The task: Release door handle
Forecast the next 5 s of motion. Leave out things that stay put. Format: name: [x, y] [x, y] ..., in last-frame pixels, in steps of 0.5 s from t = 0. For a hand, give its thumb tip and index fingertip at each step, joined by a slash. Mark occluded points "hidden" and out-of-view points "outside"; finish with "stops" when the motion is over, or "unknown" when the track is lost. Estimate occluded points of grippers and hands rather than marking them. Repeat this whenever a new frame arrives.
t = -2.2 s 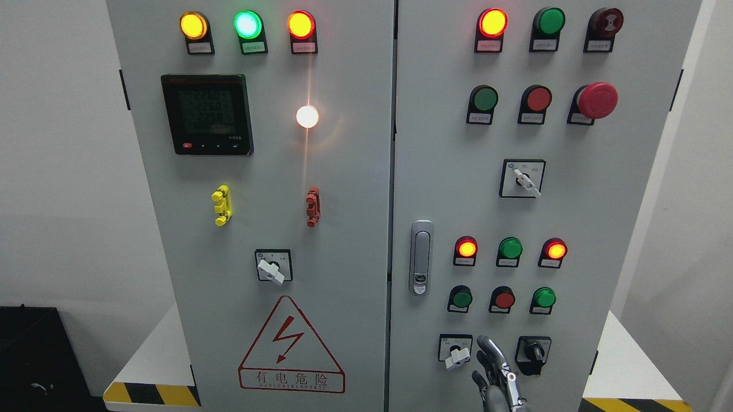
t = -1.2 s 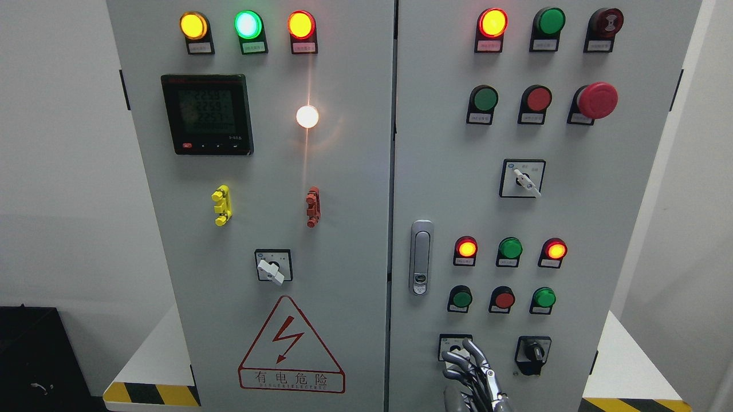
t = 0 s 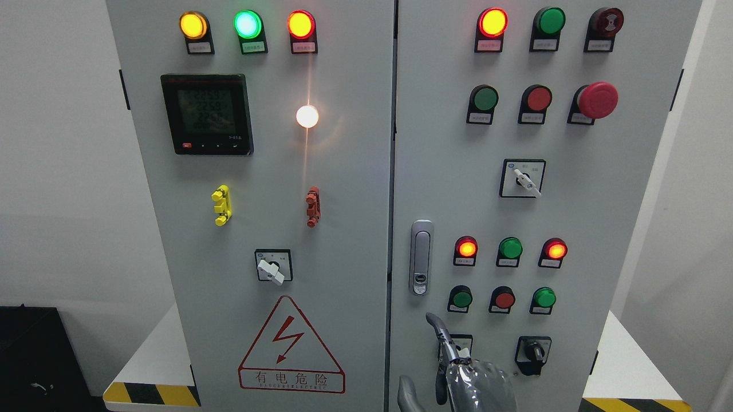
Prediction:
five-fingered robot hand: [404, 378]/[429, 316] [401, 363]/[421, 302] [400, 353]/[420, 293] [399, 343]/[418, 284] [402, 339]/[419, 279] stops

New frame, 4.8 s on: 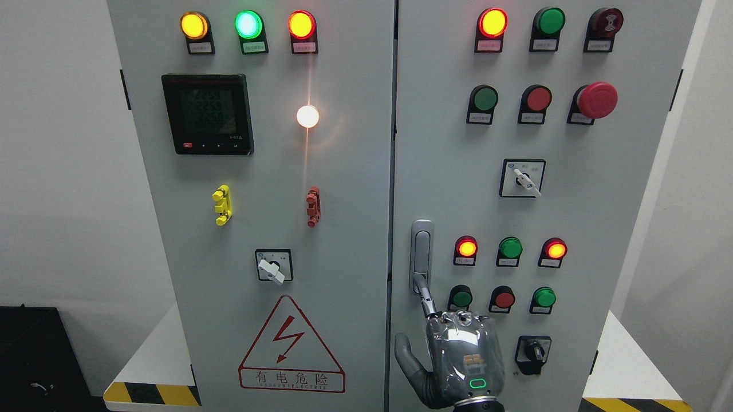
five-fingered robot hand: [401, 335]/[418, 276] [405, 334]/[421, 276] [406, 336]/[422, 276] [407, 338]/[424, 277] [407, 340]/[425, 278] [406, 341]/[424, 279] [405, 342]/[424, 281] [405, 342]/[424, 282] [405, 345]/[422, 283] [403, 351]/[420, 286] [403, 352]/[420, 287]

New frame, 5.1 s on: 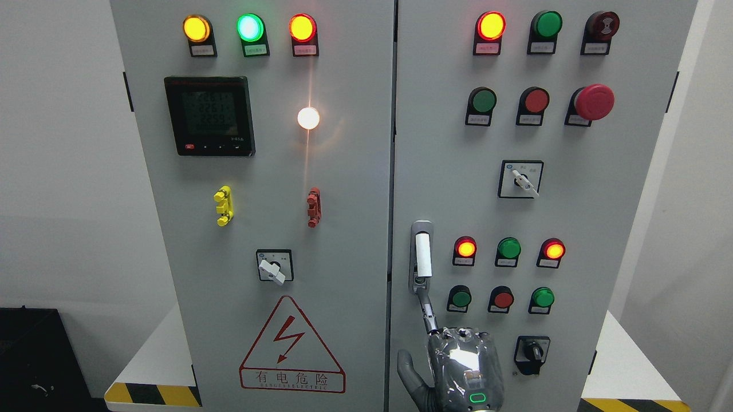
five-fingered robot hand: [403, 353]/[420, 287] [403, 350]/[420, 286] [403, 349]/[420, 286] [403, 348]/[420, 286] [405, 343]/[423, 284] [407, 339]/[424, 279] [408, 342]/[428, 299] [408, 345]/[432, 318] [406, 343]/[435, 322] [402, 337]/[437, 316] [397, 331]/[439, 310]

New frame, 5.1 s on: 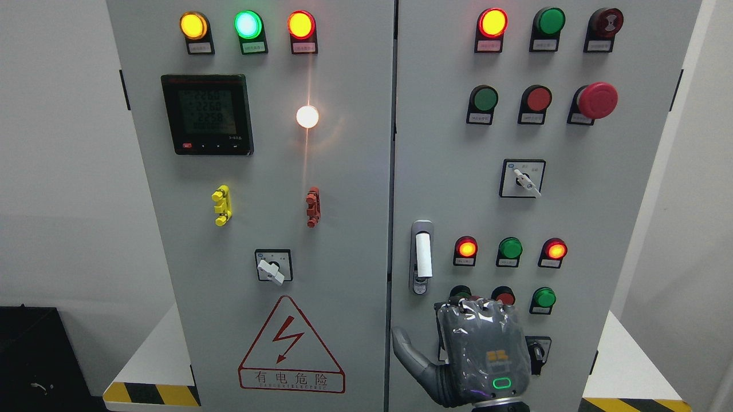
five-fingered robot hand: [396, 330]/[440, 309] [394, 309]/[438, 287] [400, 290]/[440, 272] [404, 282]/[442, 265] [408, 274]/[445, 259] [412, 270]/[448, 256] [414, 269]/[450, 255] [416, 269]/[451, 256] [419, 269]/[451, 257] [422, 270]/[453, 257] [426, 271]/[456, 257]

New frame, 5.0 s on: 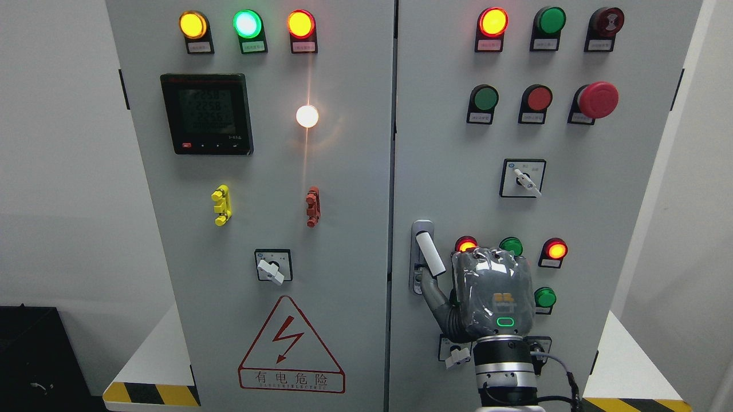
five-fingered robot hand: [426, 271]/[456, 257] [428, 270]/[458, 257] [431, 269]/[460, 256] [433, 267]/[463, 255] [435, 265]/[464, 254] [436, 262]/[465, 252] [438, 260]/[467, 250] [440, 256]/[469, 247] [441, 253]/[470, 244] [442, 254]/[472, 244] [448, 269]/[476, 259]

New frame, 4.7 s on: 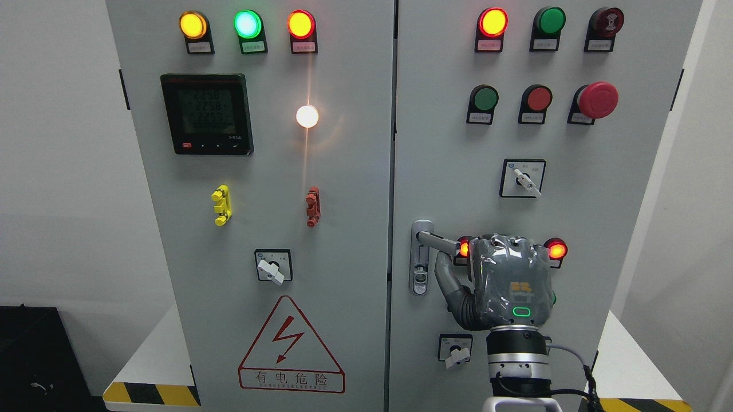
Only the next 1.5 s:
five-fingered robot hand: [442, 254]/[473, 245] [453, 279]/[479, 269] [464, 305]/[486, 279] [476, 330]/[494, 280]

